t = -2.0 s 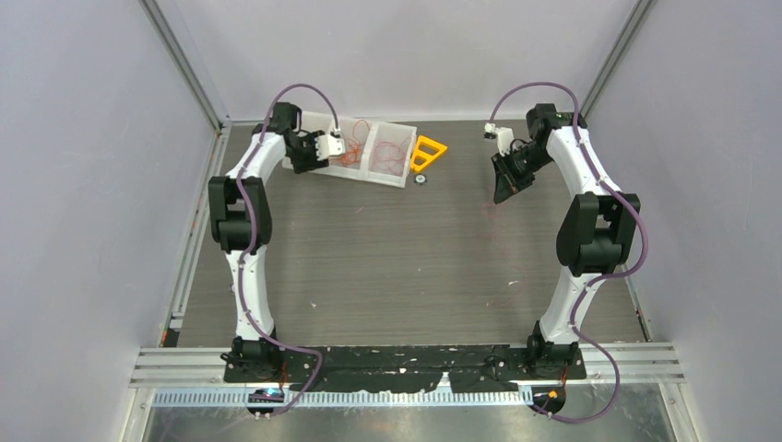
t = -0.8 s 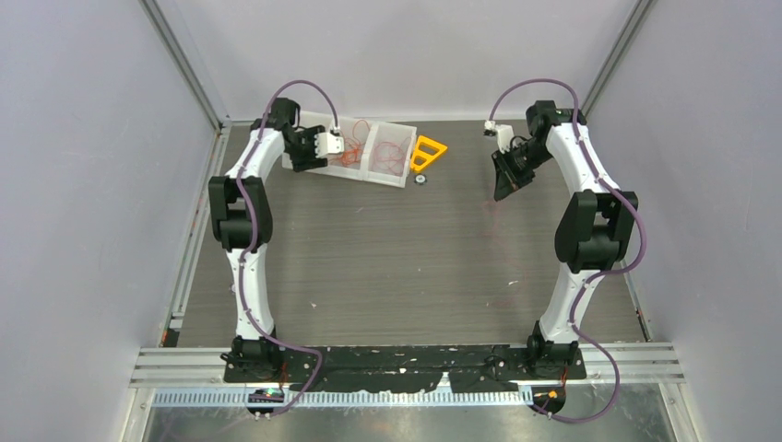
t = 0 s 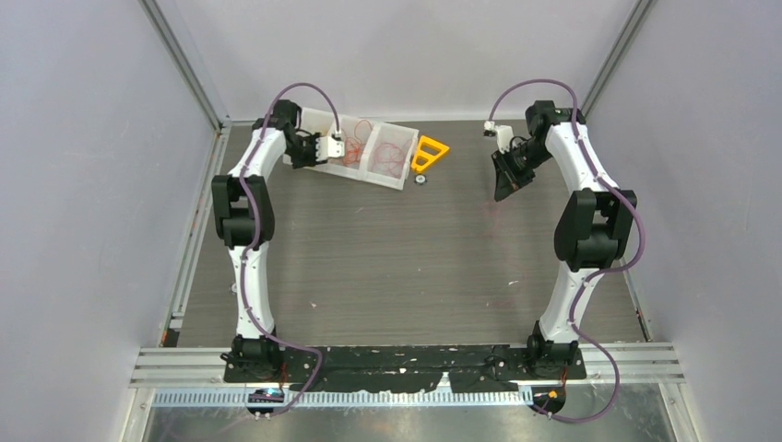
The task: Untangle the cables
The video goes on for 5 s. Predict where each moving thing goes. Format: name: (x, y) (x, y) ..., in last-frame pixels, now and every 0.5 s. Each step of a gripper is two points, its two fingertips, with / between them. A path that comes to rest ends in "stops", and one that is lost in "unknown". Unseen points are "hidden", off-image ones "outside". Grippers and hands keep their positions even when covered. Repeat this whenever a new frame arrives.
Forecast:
robot's left gripper: (315, 159)/(315, 166) (320, 171)/(320, 174) (319, 162)/(319, 179) (317, 164)/(317, 176) (316, 167)/(316, 178) (318, 172)/(318, 178) (319, 158)/(318, 178) (316, 162)/(315, 177) (315, 168)/(315, 181) (317, 164)/(314, 185) (318, 165)/(315, 189)

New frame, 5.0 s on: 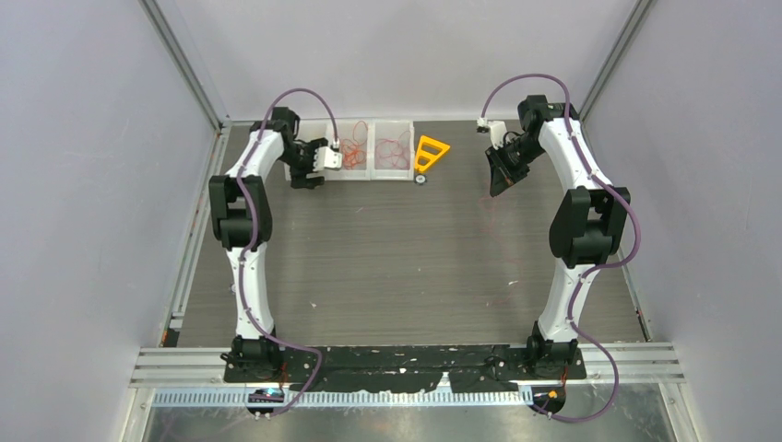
thin red cable: (494, 230) (494, 230) (494, 230) (494, 230) (494, 230) (494, 230) (492, 227) (472, 207) (437, 202) (413, 203) (407, 201)
robot's left gripper: (317, 163)/(315, 188) (313, 165)/(313, 173) (307, 159)/(306, 174) (304, 172)/(301, 186) (305, 171)/(304, 174) (302, 154)/(302, 154) (312, 157)/(311, 171) (300, 112)/(310, 145) (367, 144)/(378, 176) (403, 156)/(407, 183) (400, 183)/(400, 184)
robot's right gripper: (491, 195)/(492, 195) (491, 195)/(492, 195) (491, 195)/(492, 195) (491, 195)/(491, 195) (491, 195)/(492, 195) (491, 196)/(492, 195) (490, 195)/(490, 195) (469, 169)/(470, 168) (436, 155)/(437, 155) (411, 167)/(412, 167) (408, 159)/(408, 159)

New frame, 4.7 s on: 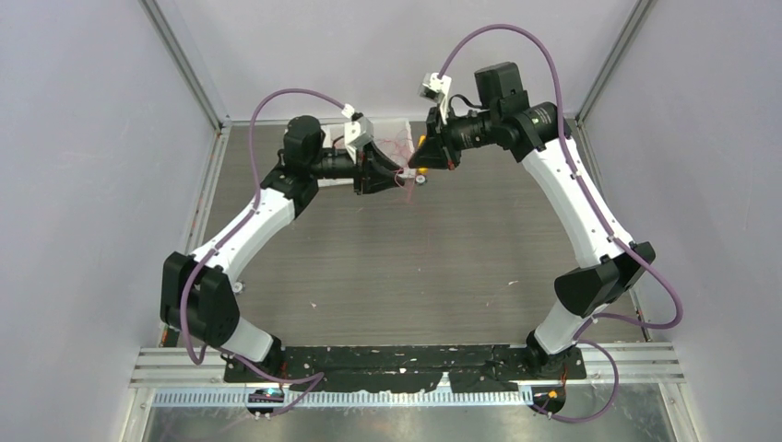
thin red cable: (409, 201) (404, 201) (391, 214) (381, 236) (385, 244) (360, 215) (354, 195) (370, 187) (389, 184) (395, 120) (387, 86)
robot's left gripper: (404, 172)/(405, 181) (389, 189)/(389, 189) (370, 213)/(370, 214) (361, 224)/(361, 225) (361, 219)/(361, 220) (337, 214)/(337, 215) (328, 233)/(328, 234) (364, 213)/(364, 214) (361, 190)/(372, 208) (316, 191)/(338, 215) (309, 191)/(333, 213)
robot's right gripper: (410, 164)/(410, 164) (407, 156)/(407, 156) (418, 132)/(418, 132) (409, 194)/(417, 176) (369, 218)/(374, 207) (394, 184)/(394, 184) (408, 139)/(408, 139) (393, 108)/(394, 108) (383, 100)/(383, 99) (401, 64)/(401, 64) (396, 38)/(397, 37)

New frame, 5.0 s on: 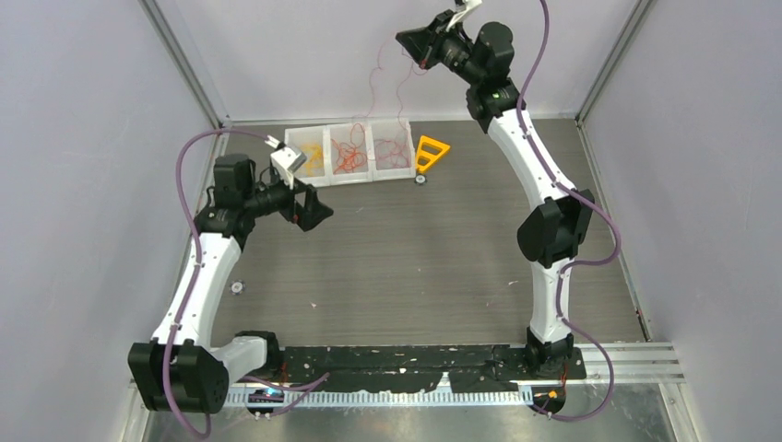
thin red cable: (386, 85) (399, 85) (400, 81) (399, 64) (389, 54) (396, 65) (392, 99) (388, 137) (387, 148) stops
robot's left gripper: (309, 189)/(333, 210) (307, 167)/(332, 187) (304, 170)/(329, 189) (303, 171)/(328, 190) (303, 173)/(327, 192) (301, 174)/(326, 192) (295, 177)/(320, 194) (293, 177)/(319, 194) (290, 185)/(316, 200) (286, 191)/(313, 207) (285, 193)/(312, 210)
robot's right gripper: (396, 37)/(397, 37) (401, 35)/(402, 34) (407, 36)/(408, 36) (403, 16)/(404, 16) outside outside (403, 70)/(403, 70) (394, 90)/(395, 90) (387, 116)/(388, 116) (384, 139)/(384, 138) (401, 147)/(402, 147)

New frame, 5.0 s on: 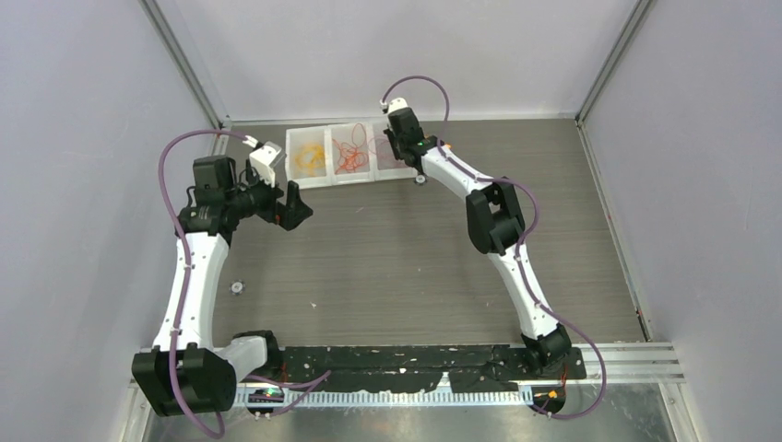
robot's right gripper: (403, 146)/(403, 146) (413, 119)/(414, 118) (398, 137)/(398, 137) (385, 151)/(397, 139) (423, 122)/(444, 109) (440, 161)/(458, 160) (437, 176)/(454, 179) (441, 177)/(441, 178) (436, 135)/(436, 136) (409, 135)/(410, 134) (399, 130)/(399, 130)

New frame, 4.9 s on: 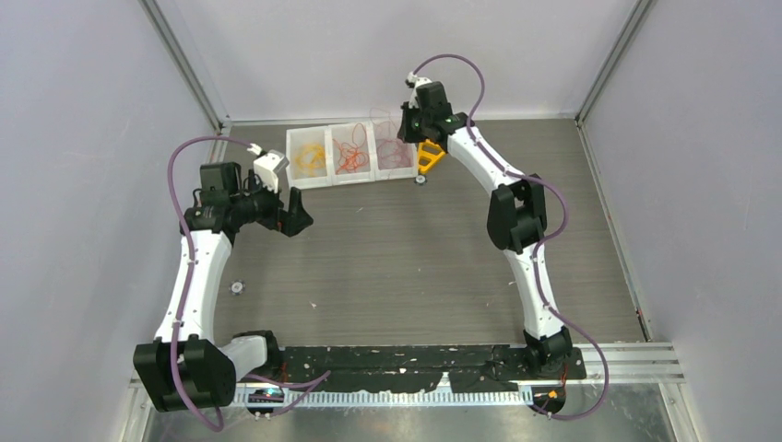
robot's right gripper: (399, 137)/(400, 137) (398, 105)/(399, 105) (404, 134)/(404, 134) (393, 137)/(393, 137) (394, 157)/(406, 148) (390, 112)/(406, 104) (375, 110)/(390, 110) (374, 121)/(387, 123) (376, 130)/(380, 130) (388, 132)/(388, 132) (397, 141)/(398, 141)

